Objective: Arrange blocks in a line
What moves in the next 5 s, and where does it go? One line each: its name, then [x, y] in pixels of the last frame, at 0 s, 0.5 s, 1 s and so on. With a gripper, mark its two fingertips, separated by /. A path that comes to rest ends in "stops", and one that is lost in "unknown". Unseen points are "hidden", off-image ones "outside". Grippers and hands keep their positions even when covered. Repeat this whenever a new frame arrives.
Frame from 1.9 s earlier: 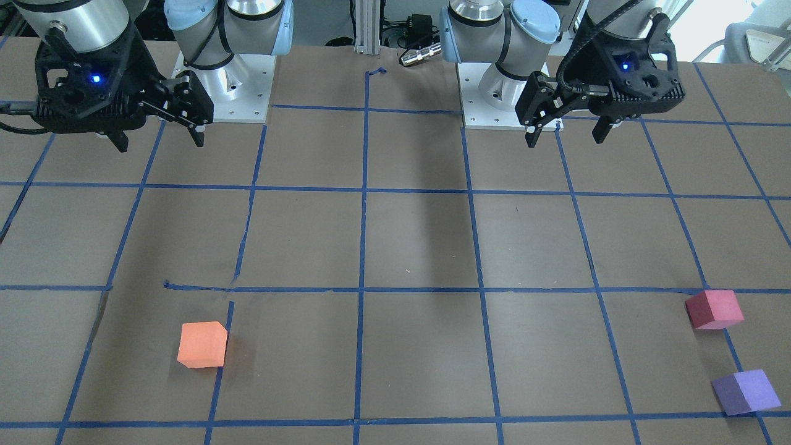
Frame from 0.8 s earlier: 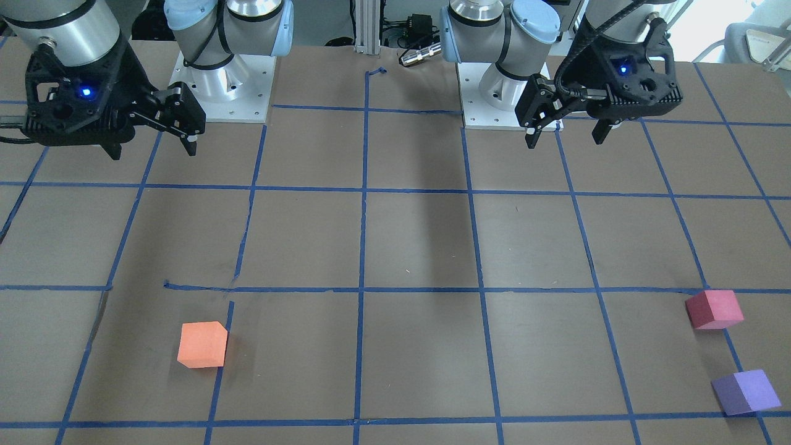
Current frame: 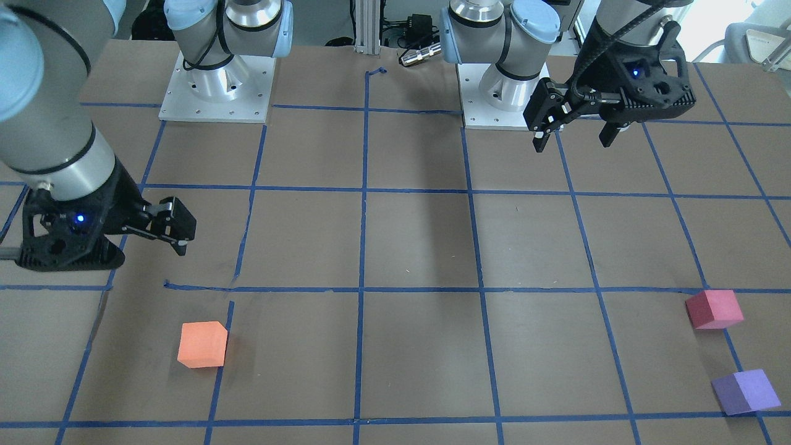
orange cube: [203, 345] [203, 345] [203, 345] [203, 345] [248, 342] [313, 337] [367, 332] [375, 325] [381, 320] stops
robot's left gripper: [599, 143]/[539, 149] [600, 143]/[539, 149] [598, 145]/[538, 150] [594, 146]/[534, 151] [596, 154]/[536, 157] [596, 153]/[535, 157] [597, 153]/[537, 157] [598, 153]/[537, 157] [596, 154]/[535, 157] [591, 173]/[531, 177] [545, 229]/[488, 234]
robot's right gripper: [182, 250]/[114, 253] [196, 339]/[135, 343] [212, 354]/[157, 358] [222, 344]/[170, 349] [215, 352]/[184, 355] [307, 352]/[277, 353] [391, 333]/[364, 334] [395, 322]/[368, 323] [396, 323]/[355, 323] [323, 297]/[266, 295] [187, 224]/[119, 224]

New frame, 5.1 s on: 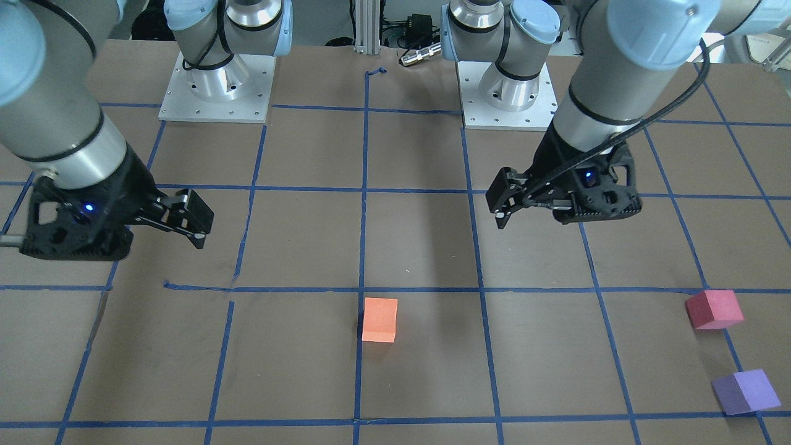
orange cube: [379, 320] [379, 320] [379, 320] [380, 321] [381, 321] [381, 322] [429, 331] [530, 349] [634, 358] [742, 360] [769, 353]
robot's left gripper: [526, 243]/[470, 248] [458, 289]/[405, 293] [424, 312]/[374, 313] [405, 314]/[357, 312] [403, 318]/[357, 311] [397, 324]/[363, 319] [410, 326]/[383, 324] [521, 346]/[493, 350] [664, 348]/[635, 353] [761, 353]/[732, 357] [786, 344]/[759, 347]
robot's right gripper: [179, 201]/[109, 202] [182, 139]/[108, 144] [180, 141]/[106, 146] [181, 136]/[108, 141] [183, 136]/[110, 140] [186, 137]/[115, 141] [186, 137]/[115, 142] [185, 139]/[114, 143] [186, 139]/[115, 143] [188, 139]/[117, 144] [191, 141]/[121, 145]

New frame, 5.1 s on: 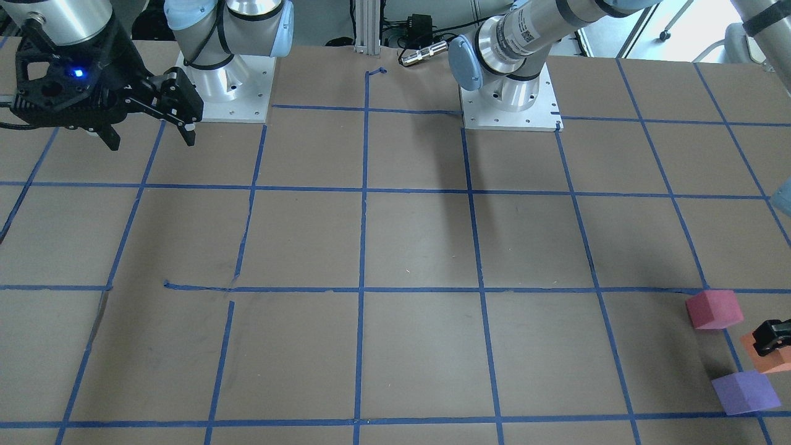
orange cube: [772, 351] [761, 341] [749, 342] [738, 344] [733, 346] stops
robot's left gripper: [783, 342]/[755, 344] [769, 336]/[743, 336] [758, 339]/[732, 339] [746, 343]/[720, 342] [741, 348]/[716, 348] [751, 349]/[708, 348] [773, 338]/[725, 337] [790, 271]/[732, 265] [691, 196]/[626, 194] [594, 157]/[535, 168] [555, 157]/[494, 161]

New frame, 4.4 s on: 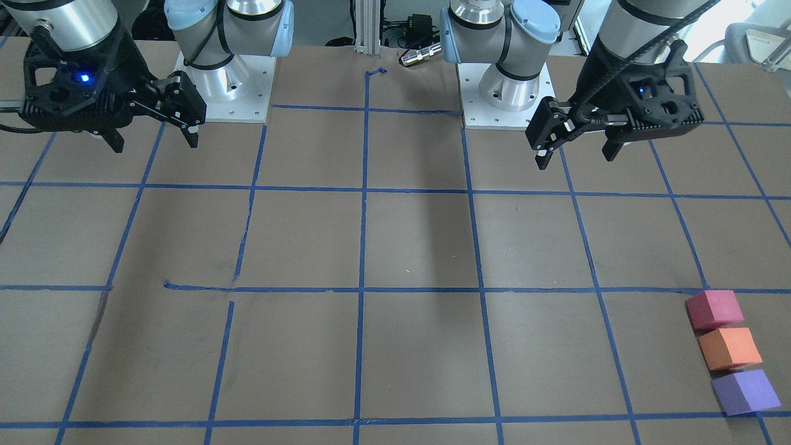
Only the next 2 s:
robot's left gripper: [604, 158]/[543, 166] [564, 159]/[504, 166] [546, 147]/[482, 136] [565, 140]/[501, 133] [562, 143]/[499, 135]
robot's right gripper: [193, 143]/[124, 147] [193, 143]/[124, 147] [193, 143]/[124, 147] [195, 155]/[127, 159] [195, 164]/[127, 168]

